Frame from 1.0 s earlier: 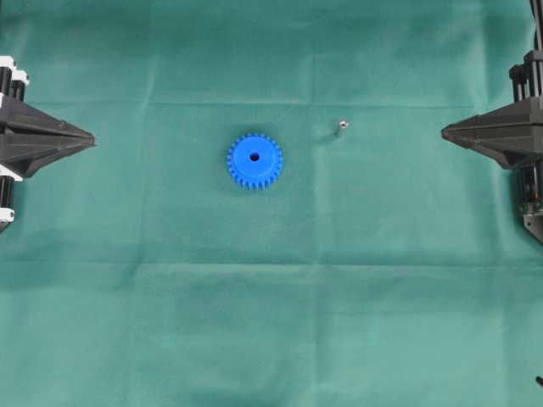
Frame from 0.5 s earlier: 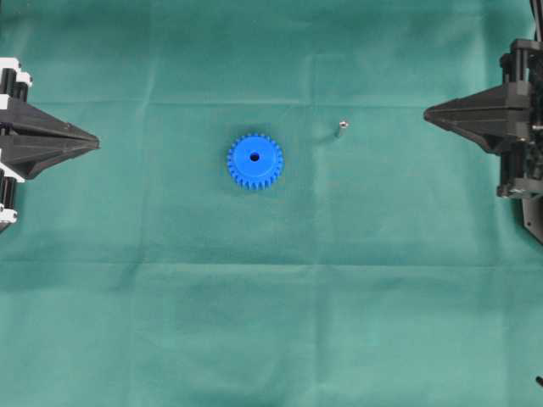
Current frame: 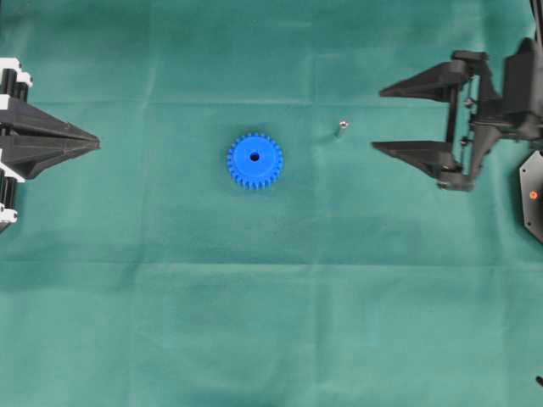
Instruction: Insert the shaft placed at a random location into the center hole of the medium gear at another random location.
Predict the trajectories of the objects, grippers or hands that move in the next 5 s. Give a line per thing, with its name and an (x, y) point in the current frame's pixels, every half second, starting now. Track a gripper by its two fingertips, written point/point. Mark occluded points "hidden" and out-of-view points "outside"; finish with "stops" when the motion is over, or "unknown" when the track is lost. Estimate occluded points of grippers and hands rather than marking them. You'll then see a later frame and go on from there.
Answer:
small metal shaft: (342, 129) (342, 129) (342, 129) (342, 129) (341, 124) (340, 116) (339, 110) (329, 115) (285, 133) (255, 139) (251, 142)
robot's right gripper: (370, 147)/(377, 89) (342, 139)/(352, 92) (331, 141)/(341, 98) (332, 140)/(341, 103) (335, 124)/(337, 117) (333, 117)/(334, 110) (333, 106)/(335, 99) (325, 113)/(327, 105) (273, 130)/(274, 122) (240, 138)/(241, 130) (239, 141)/(240, 133)

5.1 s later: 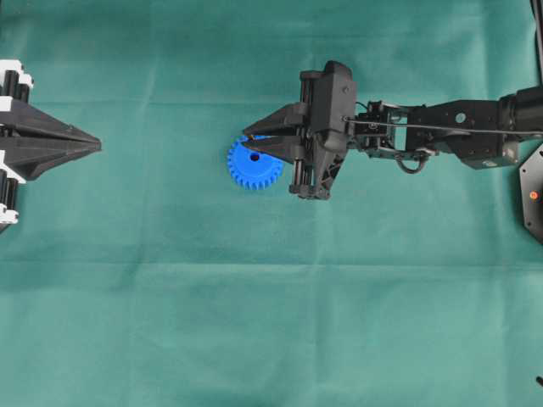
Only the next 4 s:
small metal shaft: (250, 142) (252, 147) (254, 151) (253, 153) stops
robot's right gripper: (239, 141)/(240, 133) (241, 147)/(242, 140) (243, 150)/(244, 142) (241, 152)/(242, 145) (243, 155)/(243, 148) (243, 156)/(244, 149) (242, 163)/(244, 143) (240, 173)/(245, 129) (244, 161)/(250, 114)

